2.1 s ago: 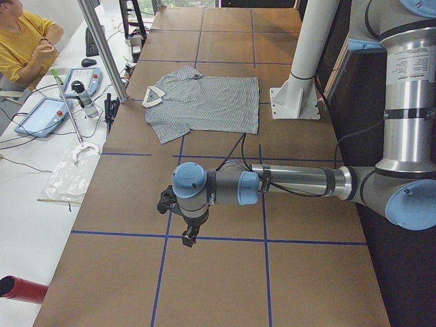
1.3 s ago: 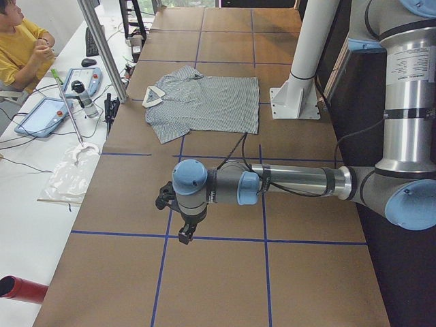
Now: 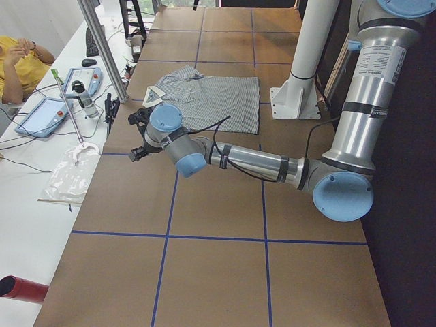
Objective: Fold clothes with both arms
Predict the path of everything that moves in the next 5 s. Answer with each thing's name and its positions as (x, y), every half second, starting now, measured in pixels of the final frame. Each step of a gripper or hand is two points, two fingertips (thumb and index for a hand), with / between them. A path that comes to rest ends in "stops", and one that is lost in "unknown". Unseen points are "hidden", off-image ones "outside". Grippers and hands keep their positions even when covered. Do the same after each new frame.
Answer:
human hand on the right: (19, 43)/(25, 50) (19, 43)/(24, 50) (19, 43)/(23, 50) (18, 43)/(22, 50) (18, 43)/(21, 49) (18, 42)/(21, 48) (17, 41)/(19, 47) (16, 41)/(18, 47) stops
robot's left gripper: (136, 160)/(157, 150) (139, 155)/(159, 145) (139, 155)/(159, 145) stops
robot's right gripper: (197, 11)/(197, 6) (181, 35)/(185, 31) (179, 55)/(182, 52) (183, 65)/(185, 61) (185, 68)/(188, 64) (185, 68)/(188, 65) (185, 67)/(185, 67) (180, 70)/(180, 70) (177, 79)/(177, 79) (177, 84)/(179, 82) (176, 84)/(183, 77)

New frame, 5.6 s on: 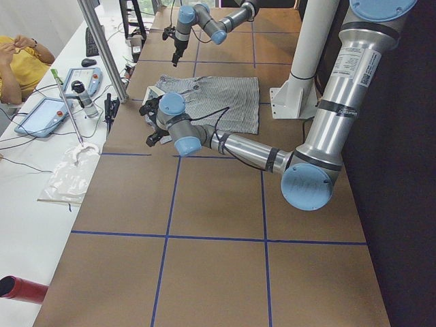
robot's left gripper: (152, 145)/(168, 133) (159, 135)/(166, 123) (163, 137)/(165, 129) (163, 143)/(164, 135) (162, 143)/(164, 136) (161, 145)/(163, 138) (161, 145)/(162, 139) (161, 142)/(162, 140) (160, 135)/(160, 135) (163, 120)/(163, 120) (177, 106)/(177, 106)
robot's right gripper: (175, 69)/(181, 60) (180, 51)/(182, 44) (184, 44)/(185, 38) stops

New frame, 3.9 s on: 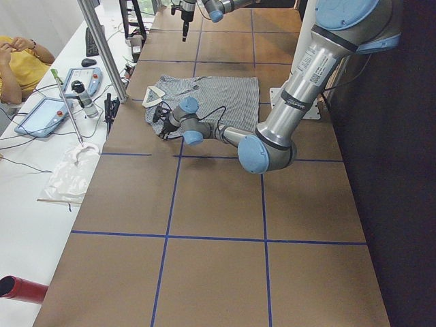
robot's left gripper: (161, 137)/(161, 137) (161, 124)/(161, 124) (174, 109)/(174, 109) (180, 105)/(180, 104) (179, 106)/(183, 98) (186, 106)/(192, 95) (207, 109)/(213, 97) (233, 121)/(235, 108) (246, 132)/(247, 123) (253, 135)/(254, 127) (255, 134)/(255, 127)
robot's right gripper: (185, 43)/(185, 37) (185, 43)/(185, 37) (185, 43)/(185, 37) (184, 43)/(185, 37) (184, 42)/(185, 37) (193, 50)/(195, 45) (224, 60)/(228, 54) (241, 68)/(245, 63) stops

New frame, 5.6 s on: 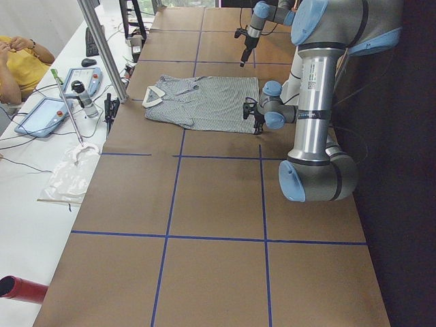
human hand on the left: (5, 43)/(10, 45) (4, 43)/(9, 45) (3, 43)/(8, 45) (3, 43)/(8, 44) (3, 45)/(7, 47) (2, 48)/(5, 49) (2, 50)/(4, 52) (4, 48)/(8, 50) (7, 46)/(11, 49) stops
robot's left gripper: (255, 135)/(255, 128) (255, 135)/(255, 129) (255, 135)/(255, 129) (255, 134)/(255, 129) (253, 131)/(253, 130) (253, 130)/(253, 130) (253, 125)/(253, 125) stops
robot's right gripper: (242, 68)/(246, 63) (242, 68)/(246, 63) (242, 68)/(246, 63) (242, 68)/(246, 62) (242, 68)/(245, 62) (243, 69)/(247, 63) (248, 74)/(251, 69) (253, 79)/(256, 74) (257, 81)/(260, 76) stops

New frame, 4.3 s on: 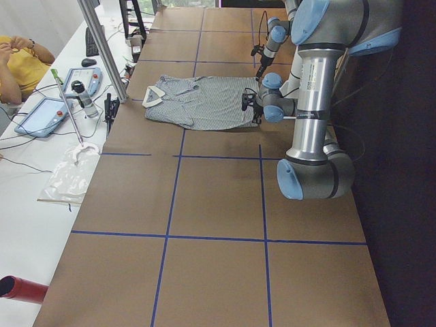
robot's left gripper: (253, 122)/(253, 122) (253, 122)/(253, 122) (253, 122)/(253, 122) (254, 117)/(254, 116) (267, 94)/(267, 94) (263, 86)/(263, 85) (234, 85)/(234, 85) (206, 90)/(206, 90) (183, 103)/(183, 103) (172, 114)/(172, 113) (171, 118)/(172, 116)
robot's right gripper: (257, 81)/(260, 77) (257, 82)/(260, 78) (257, 80)/(257, 80) (254, 73)/(254, 73) (263, 48)/(263, 48) (260, 40)/(260, 40) (237, 38)/(237, 38) (214, 46)/(214, 46) (194, 58)/(194, 58) (184, 67)/(184, 67) (182, 68)/(183, 68)

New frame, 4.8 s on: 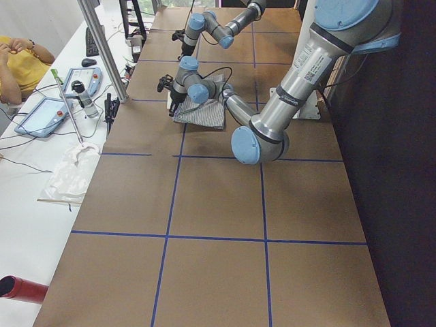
striped polo shirt: (198, 102) (198, 102) (198, 102) (198, 102) (198, 102) (198, 102) (198, 102) (198, 102) (198, 102) (192, 106) (186, 110)
robot's left gripper: (171, 117)/(171, 117) (170, 119)/(173, 114) (175, 119)/(183, 109) (199, 127)/(203, 118) (216, 131)/(217, 125) (219, 130)/(220, 125) (222, 130)/(222, 126) (223, 128)/(223, 127) (221, 129)/(221, 129) (199, 136)/(199, 136) (163, 139)/(164, 138)
robot's right gripper: (183, 68)/(183, 68) (180, 69)/(184, 66) (178, 64)/(184, 57) (180, 61)/(186, 54) (181, 59)/(187, 53) stops

